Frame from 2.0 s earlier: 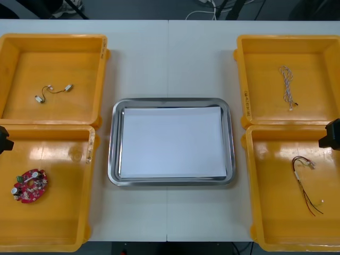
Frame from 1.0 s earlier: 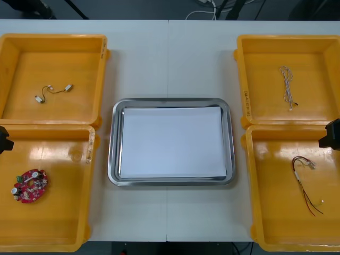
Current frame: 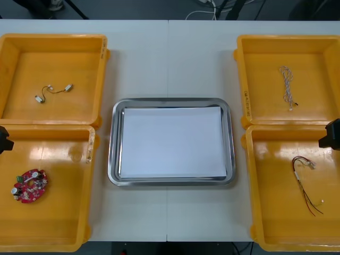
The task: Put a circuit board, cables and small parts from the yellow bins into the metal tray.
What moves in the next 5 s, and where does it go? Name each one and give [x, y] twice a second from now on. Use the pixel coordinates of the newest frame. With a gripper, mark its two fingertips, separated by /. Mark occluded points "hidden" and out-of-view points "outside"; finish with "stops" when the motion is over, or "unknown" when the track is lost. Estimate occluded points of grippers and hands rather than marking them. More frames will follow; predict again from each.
robot's left gripper: [12, 147]/outside [12, 147]/outside [12, 147]/outside [12, 147]/outside [12, 147]/outside [12, 147]/outside [12, 149]/outside [1, 148]/outside outside [2, 158]/outside [11, 162]/outside
robot's right gripper: [320, 145]/[339, 148] [320, 145]/[339, 148] [320, 145]/[339, 148] [320, 145]/[339, 148] [320, 145]/[339, 148] [320, 145]/[339, 148] [320, 145]/outside [325, 143]/outside [320, 158]/[339, 161] [303, 171]/[321, 174] [294, 173]/[311, 175]

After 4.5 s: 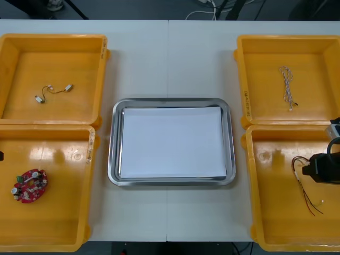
red round circuit board: [30, 186] [30, 186] [30, 186] [30, 186] [30, 186] [30, 186] [27, 189] [23, 196] [10, 188] [15, 155] [49, 142]
red and black wire harness: [304, 181] [304, 181] [304, 181] [304, 181] [304, 181] [304, 181] [304, 181] [304, 182] [305, 180] [314, 174] [327, 164]
robot's left gripper: [2, 158]/outside [11, 162]/outside [12, 164]/outside [24, 171]/[6, 178] [28, 176]/[10, 182] [29, 177]/[12, 183] [23, 180]/[20, 181] [22, 187]/[19, 188] [5, 180]/[2, 181] [9, 143]/[6, 143] [50, 129]/[47, 128]
robot's right gripper: [303, 171]/[321, 174] [294, 173]/[311, 175] [292, 172]/[309, 174] [288, 177]/[304, 179] [288, 176]/[304, 177] [287, 171]/[304, 171] [288, 172]/[305, 172] [294, 174]/[296, 174] [297, 172]/[297, 172] [307, 167]/[307, 167] [321, 151]/[322, 151]

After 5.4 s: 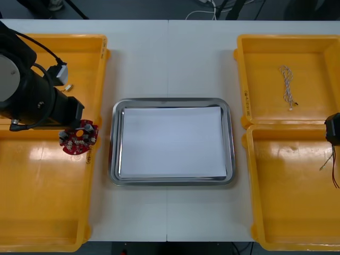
red round circuit board: [79, 136] [103, 147] [125, 153] [137, 156] [140, 158] [140, 160] [139, 163] stops
red and black wire harness: [335, 149] [338, 140] [330, 134] [312, 139] [292, 141] [283, 140] [280, 140] [275, 141] [265, 142] [248, 146] [226, 150]
robot's left gripper: [77, 125]/[74, 125] [102, 134]/[99, 133] [125, 141]/[122, 140] [138, 142]/[136, 141] [140, 143]/[138, 142] [139, 148]/[137, 147] [138, 151]/[136, 150] [143, 151]/[132, 147] [145, 151]/[130, 146] [142, 143]/[126, 140] [116, 134]/[98, 132]
robot's right gripper: [328, 138]/[329, 138] [334, 131]/[335, 131] [333, 119]/[333, 119] [299, 132]/[300, 131] [276, 132]/[276, 132] [271, 129]/[271, 129] [264, 133]/[264, 133] [263, 133]/[263, 133] [258, 134]/[258, 134] [234, 136]/[234, 135] [213, 149]/[213, 148]

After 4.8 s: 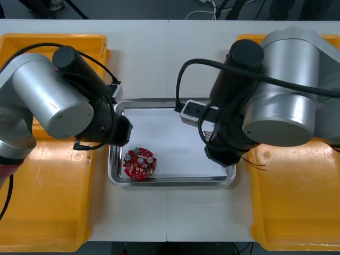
red and black wire harness: [231, 150] [218, 151] [205, 151] [199, 157] stops
robot's left gripper: [128, 138]/[111, 135] [98, 127]/[79, 126] [72, 106]/[53, 106] [47, 95]/[28, 95] [36, 90]/[18, 90] [32, 87]/[15, 89] [33, 92]/[16, 90] [37, 95]/[21, 94] [43, 97]/[28, 96] [47, 101]/[32, 100] [41, 101]/[38, 101]
robot's right gripper: [219, 145]/[219, 145] [208, 149]/[208, 148] [192, 147]/[192, 147] [189, 160]/[189, 160] [192, 160]/[192, 160] [192, 168]/[191, 150] [200, 168]/[200, 151] [206, 161]/[206, 143] [223, 135]/[228, 118] [253, 107]/[264, 93] [278, 86]/[294, 77]

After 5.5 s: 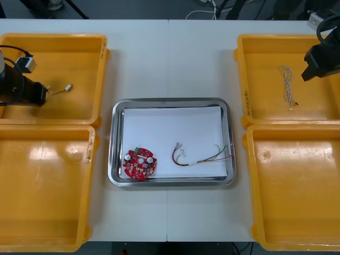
small silver part with wire: [41, 96] [28, 94] [45, 90] [63, 85] [80, 81] [101, 92] hidden hidden hidden hidden hidden
small silver part with wire: [62, 89] [57, 91] [57, 91] [56, 92] [56, 92] [56, 92] [56, 92] hidden [56, 92] stops
robot's left gripper: [42, 102]/[38, 102] [29, 97]/[25, 97] [27, 84]/[23, 83] [46, 83]/[42, 82] [80, 83]/[76, 82] [112, 100]/[108, 100] [130, 110]/[125, 110] [133, 116]/[129, 116] [135, 121]/[131, 121] [145, 119]/[129, 120] [146, 119]/[130, 120]
robot's right gripper: [304, 79]/[322, 74] [325, 75]/outside [305, 68]/[324, 68] [297, 72]/[314, 73] [294, 73]/[310, 75] [287, 77]/[302, 79] [284, 83]/[300, 84] [284, 87]/[299, 88] [280, 90]/[296, 90] [282, 87]/[291, 88] [287, 87]/[287, 87]

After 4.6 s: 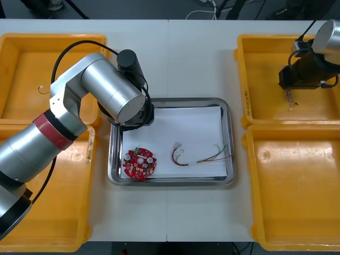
small silver part with wire: [56, 92] [56, 92] [56, 92] [56, 92] [56, 92] [56, 92] [56, 92] [56, 92] [56, 92] [57, 95] [62, 99]
bundled white twisted cable: [288, 87] [288, 87] [291, 82] [307, 82] [306, 79] [294, 79] [262, 93] [233, 103] [215, 99] [208, 103] [203, 106]
robot's left gripper: [146, 119]/[130, 120] [146, 120]/[130, 120] [139, 113]/[121, 115] [107, 94]/[89, 95] [74, 87]/[55, 89] [57, 89]/[39, 88] [58, 82]/[41, 83] [64, 87]/[48, 87] [65, 88]/[50, 87] [69, 91]/[54, 90] [73, 91]/[59, 91]
robot's right gripper: [285, 87]/[289, 87] [287, 87]/[287, 87] [289, 79]/[289, 79] [305, 77]/[305, 76] [318, 73]/[319, 73] [292, 76]/[292, 76] [257, 99]/[258, 99] [235, 101]/[235, 101] [211, 96]/[211, 96] [207, 99]/[207, 99] [201, 102]/[201, 102]

